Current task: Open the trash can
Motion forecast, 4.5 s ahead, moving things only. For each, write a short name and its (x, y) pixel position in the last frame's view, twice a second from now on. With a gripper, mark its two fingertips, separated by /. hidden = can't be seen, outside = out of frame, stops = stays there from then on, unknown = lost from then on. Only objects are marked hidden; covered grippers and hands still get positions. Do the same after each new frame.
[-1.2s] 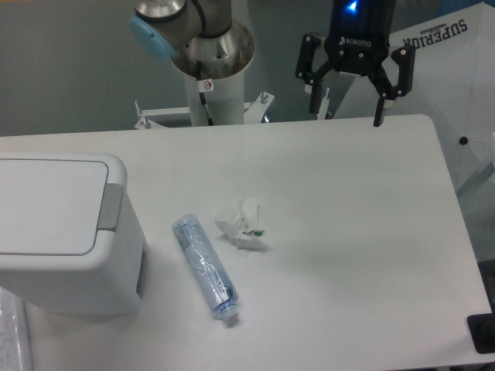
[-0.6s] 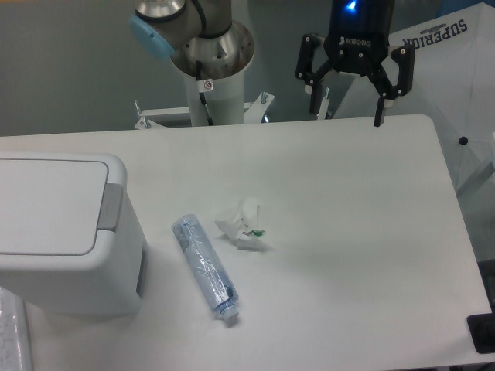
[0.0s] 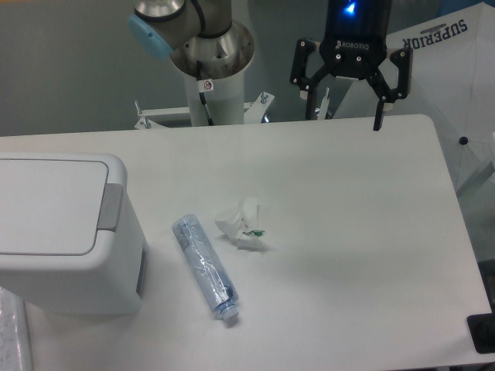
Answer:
white trash can lid: (49, 206) (49, 206) (49, 206) (49, 206) (49, 206) (49, 206) (49, 206) (49, 206) (21, 151) hidden
gripper: (375, 129)/(313, 118) (371, 129)/(306, 122) (326, 145)/(263, 138) (246, 182)/(186, 176) (212, 207)/(151, 208) (196, 216)/(136, 217) (182, 217)/(123, 217) (177, 218)/(118, 216) stops

